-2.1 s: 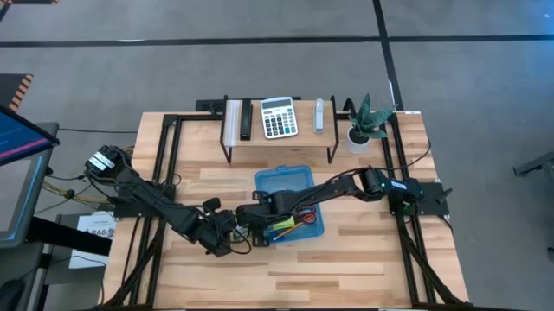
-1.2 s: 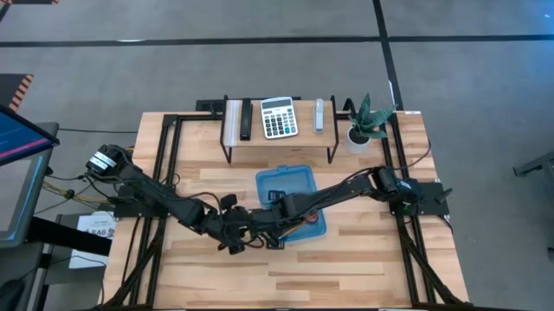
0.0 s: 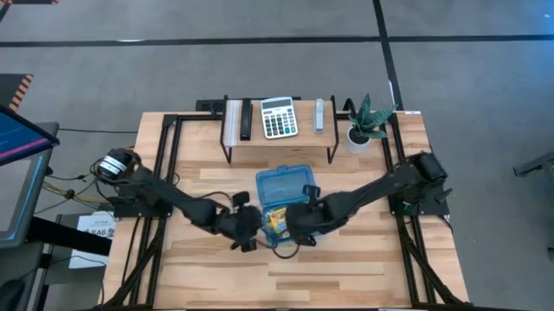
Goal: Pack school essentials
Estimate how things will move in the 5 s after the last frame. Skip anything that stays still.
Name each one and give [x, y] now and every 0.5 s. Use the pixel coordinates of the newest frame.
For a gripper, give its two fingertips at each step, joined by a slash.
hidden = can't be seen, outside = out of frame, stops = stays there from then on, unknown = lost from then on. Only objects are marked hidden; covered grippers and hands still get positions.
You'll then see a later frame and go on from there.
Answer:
blue plastic pencil case: [291, 205] [290, 205] [290, 205] [287, 207] [284, 210] [281, 213] stops
yellow crayon box: [280, 222] [281, 223] [281, 223] [278, 225] [273, 228] [268, 230] [268, 230] [268, 230] [267, 231] [267, 232] [275, 239]
robot's left gripper: [262, 217]/[263, 224] [261, 220]/[261, 227] [259, 208]/[260, 215] [258, 207]/[259, 214] [252, 206]/[254, 212] [242, 195]/[245, 200] [244, 192]/[244, 192] [251, 189]/[251, 189] stops
robot's right gripper: [297, 214]/[297, 213] [308, 210]/[308, 209] [319, 191]/[320, 190] [321, 197]/[321, 197] [311, 215]/[311, 214] [315, 204]/[316, 203] [315, 193]/[316, 192] [315, 189]/[316, 188] [309, 189]/[310, 188] [309, 187]/[309, 187] [303, 184]/[303, 183]

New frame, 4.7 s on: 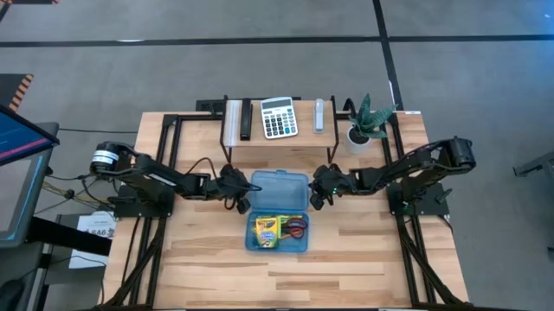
blue plastic pencil case: [279, 212] [282, 219] [284, 219] [286, 220] [287, 222] [287, 225] [287, 231] [287, 236] stops
yellow crayon box: [267, 232] [280, 244] [278, 244] [276, 244] stops
robot's left gripper: [254, 187]/[254, 187] [254, 188]/[254, 188] [255, 188]/[255, 188] [256, 187]/[256, 187] [257, 189]/[257, 189] [258, 197]/[258, 197] [259, 204]/[259, 204] [258, 205]/[258, 205] [261, 228]/[261, 228] [263, 249]/[263, 249] [263, 250]/[263, 250]
robot's right gripper: [308, 186]/[308, 186] [302, 183]/[302, 183] [303, 183]/[304, 182] [304, 199]/[304, 199] [308, 216]/[308, 215] [323, 182]/[323, 181] [310, 193]/[311, 192] [302, 222]/[303, 221] [302, 240]/[302, 239] [305, 253]/[305, 252] [308, 245]/[308, 244]

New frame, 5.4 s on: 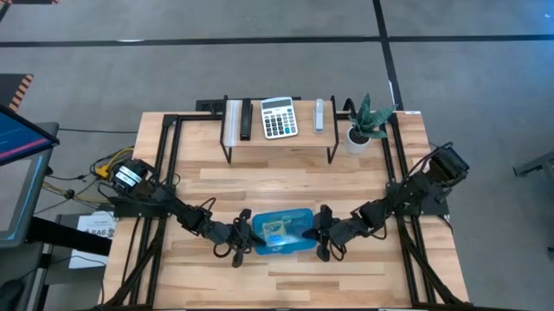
robot's left gripper: [266, 242]/[266, 242] [267, 231]/[267, 231] [257, 217]/[257, 217] [251, 182]/[251, 182] [221, 178]/[221, 178] [209, 182]/[209, 182] [215, 198]/[215, 198] stops
robot's right gripper: [304, 233]/[304, 232] [300, 225]/[301, 224] [305, 220]/[305, 219] [335, 201]/[335, 199] [359, 185]/[359, 184] [361, 184]/[361, 184] [355, 186]/[355, 186] stops

